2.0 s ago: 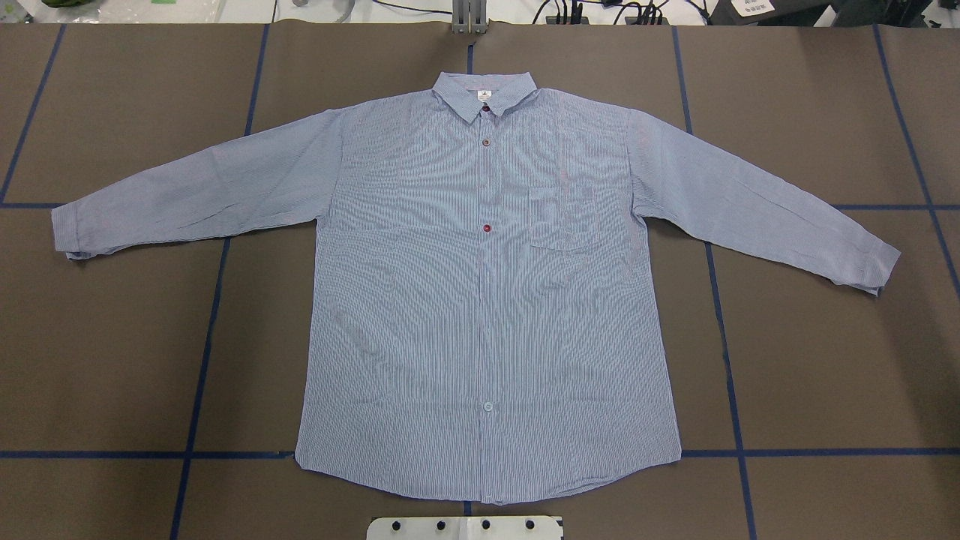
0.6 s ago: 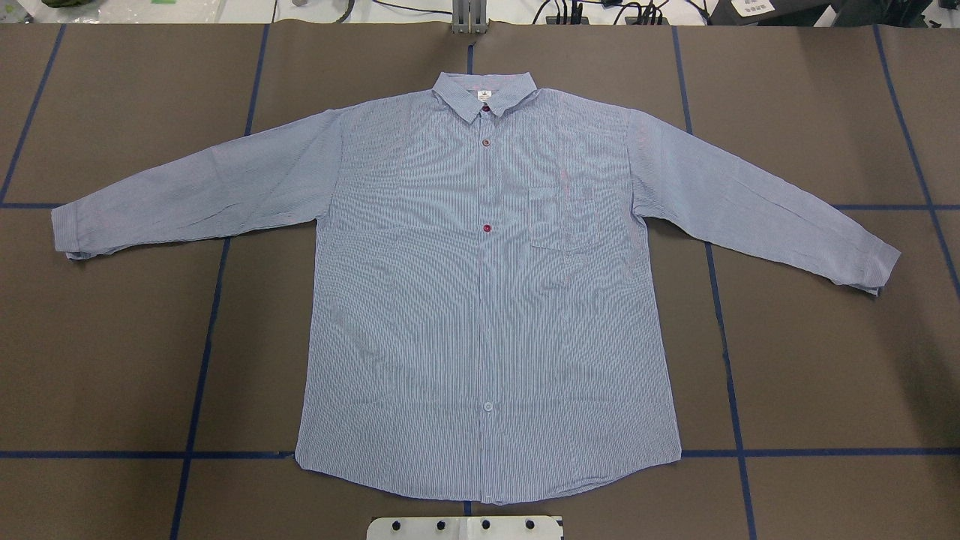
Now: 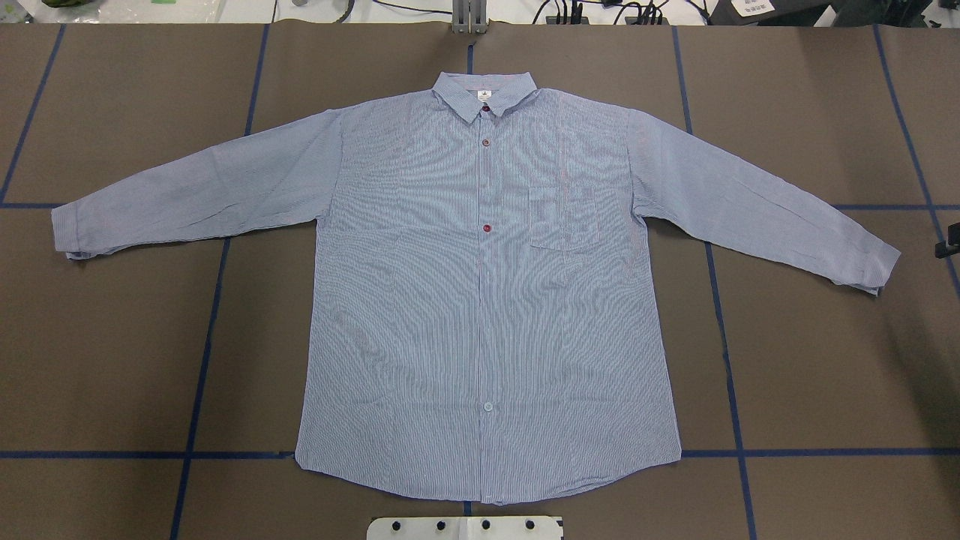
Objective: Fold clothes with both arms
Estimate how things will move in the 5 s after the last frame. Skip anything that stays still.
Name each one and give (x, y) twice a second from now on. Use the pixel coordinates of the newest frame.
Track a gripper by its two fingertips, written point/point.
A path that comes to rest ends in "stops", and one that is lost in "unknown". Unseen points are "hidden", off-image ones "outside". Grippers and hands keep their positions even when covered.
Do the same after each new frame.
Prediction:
light blue striped shirt: (483, 279) (483, 279) (483, 279) (483, 279) (483, 279) (483, 279) (480, 279) (468, 279) (459, 283) stops
robot's right gripper: (922, 253)/outside (880, 258)/(930, 276) (869, 268)/(917, 287) (862, 273)/(906, 290) (862, 277)/(891, 289) (863, 276)/(863, 276) (828, 235)/(828, 236) (698, 192)/(698, 192) (532, 168)/(532, 168) (435, 145)/(435, 145) (405, 156)/(405, 156)

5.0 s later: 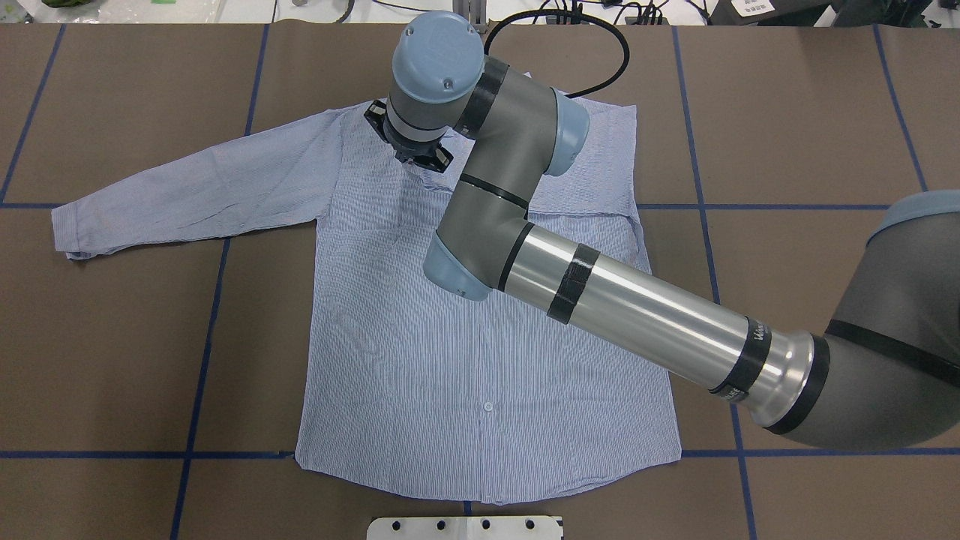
light blue striped shirt: (454, 283) (454, 283) (454, 283) (454, 283) (454, 283) (454, 283) (454, 283) (455, 283) (457, 283) (469, 286) (483, 292)
robot's left gripper: outside outside outside outside (4, 221)/(43, 218) (35, 243)/(69, 241) (47, 249)/(75, 248) (61, 244)/(79, 243) (93, 218)/(94, 218) (209, 154)/(210, 153) (410, 157)/(411, 157)
robot's right gripper: (404, 156)/(405, 156) (396, 162)/(404, 168) (365, 156)/(408, 186) (424, 141)/(471, 174) (543, 144)/(590, 174) (601, 143)/(648, 171) (608, 144)/(655, 171) (611, 145)/(658, 172) (632, 150)/(680, 177) (722, 157)/(773, 178) (817, 161)/(870, 177)

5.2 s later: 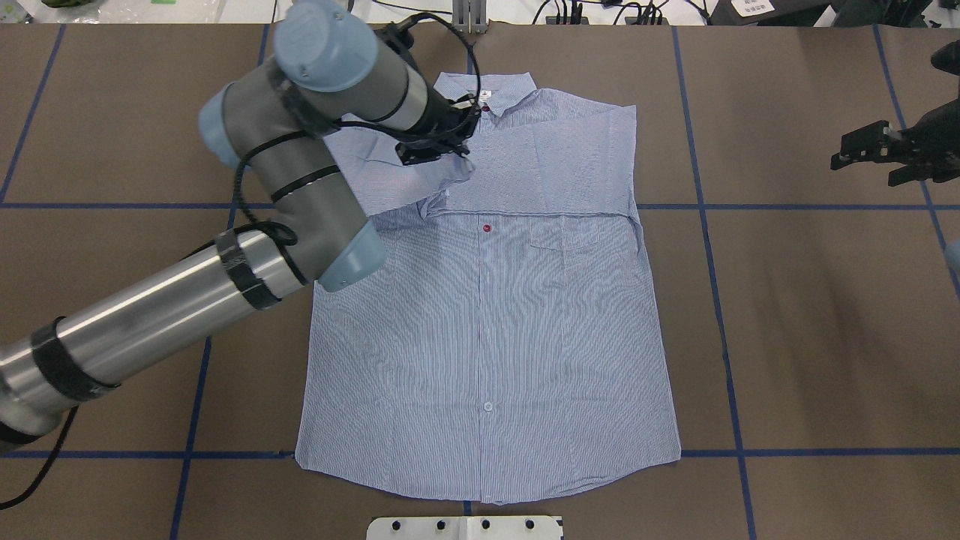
robot's left gripper: (458, 152)/(459, 151) (533, 160)/(534, 159) (556, 175)/(557, 174) (554, 183)/(594, 156) (499, 204)/(551, 172) (389, 231)/(443, 214) (307, 231)/(359, 218) (283, 229)/(335, 215) stops
robot's right gripper: (832, 164)/(886, 179) (847, 170)/(901, 184) (851, 173)/(905, 188) (850, 176)/(904, 191) (786, 211)/(838, 232) (690, 298)/(743, 325) (649, 379)/(697, 410) (649, 420)/(694, 454) (652, 428)/(693, 458) (652, 434)/(689, 461) (653, 440)/(686, 466)

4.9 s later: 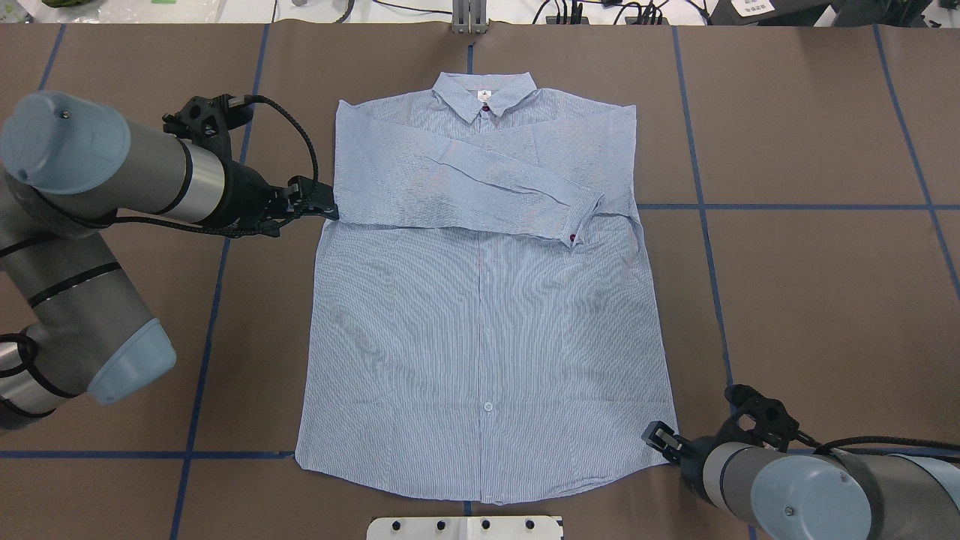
robot's left gripper: (282, 229)/(335, 214) (283, 229)/(336, 214) (284, 230)/(337, 214) (287, 229)/(341, 211) (281, 259)/(335, 240) (272, 330)/(324, 307) (278, 408)/(329, 384) (284, 441)/(332, 418) (282, 448)/(323, 429) (281, 456)/(322, 438) (285, 462)/(322, 446)
robot's right gripper: (652, 439)/(687, 465) (656, 442)/(689, 467) (660, 448)/(682, 465) (671, 453)/(672, 453) stops

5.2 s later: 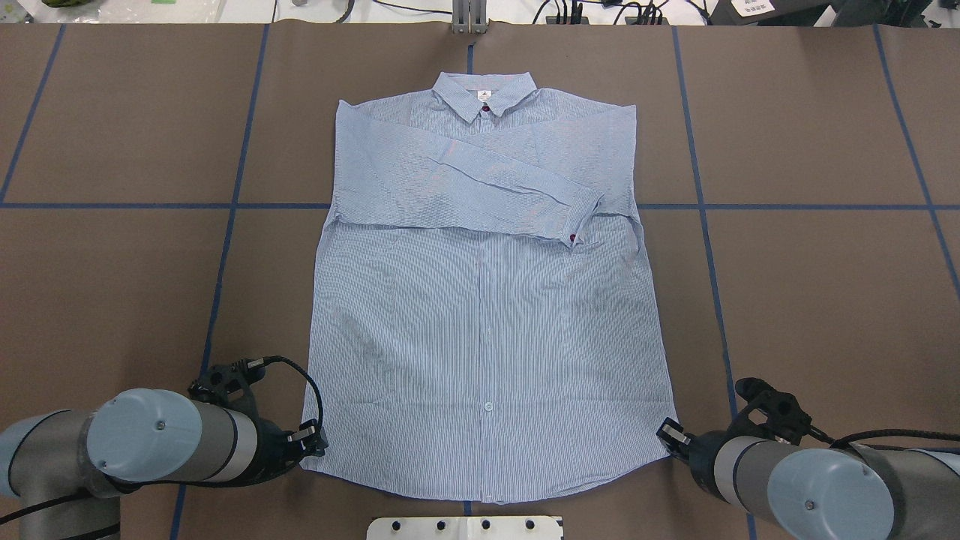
light blue striped shirt: (487, 295) (487, 295) (487, 295) (488, 296) (488, 303) (485, 291) (486, 249) (486, 228) (484, 218) (483, 207) (483, 199)
robot's left gripper: (286, 463)/(321, 448) (294, 459)/(314, 451) (308, 455)/(309, 455) (307, 456)/(307, 456) (299, 463)/(300, 462) (293, 414)/(293, 413) (296, 304)/(296, 304) (276, 241)/(277, 241) (279, 217)/(279, 216) (302, 172)/(302, 171) (314, 134)/(314, 134)
robot's right gripper: (673, 447)/(674, 448) (674, 447)/(675, 447) (676, 445)/(677, 446) (678, 443)/(679, 443) (683, 456)/(684, 457) (690, 409)/(691, 410) (711, 306)/(712, 306) (704, 264)/(704, 265) (686, 216)/(687, 216) (665, 172)/(666, 172) (651, 147)/(652, 148)

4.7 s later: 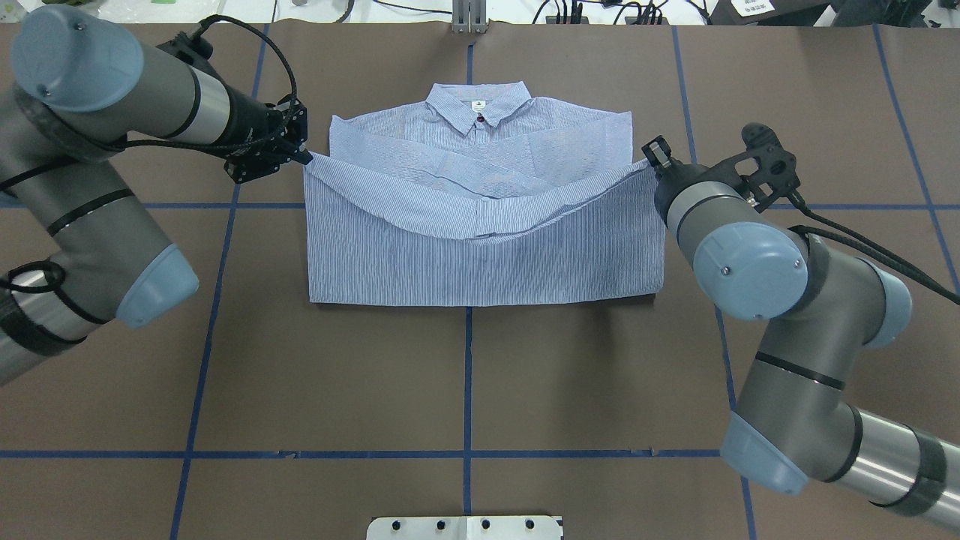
light blue striped shirt: (483, 202) (482, 196) (482, 189) stops
robot's left gripper: (309, 152)/(309, 152) (320, 125)/(320, 125) (325, 113)/(326, 113) (320, 111)/(321, 110) (297, 104)/(325, 89) (274, 115)/(317, 91) (254, 122)/(298, 100) (250, 122)/(295, 100) stops
robot's right gripper: (658, 159)/(659, 159) (645, 140)/(645, 140) (637, 132)/(637, 133) (630, 129)/(631, 129) (625, 89)/(639, 104) (612, 73)/(647, 112) (633, 181)/(671, 219) (623, 239)/(659, 277) (621, 248)/(654, 282) (617, 250)/(646, 280) (623, 256)/(637, 271)

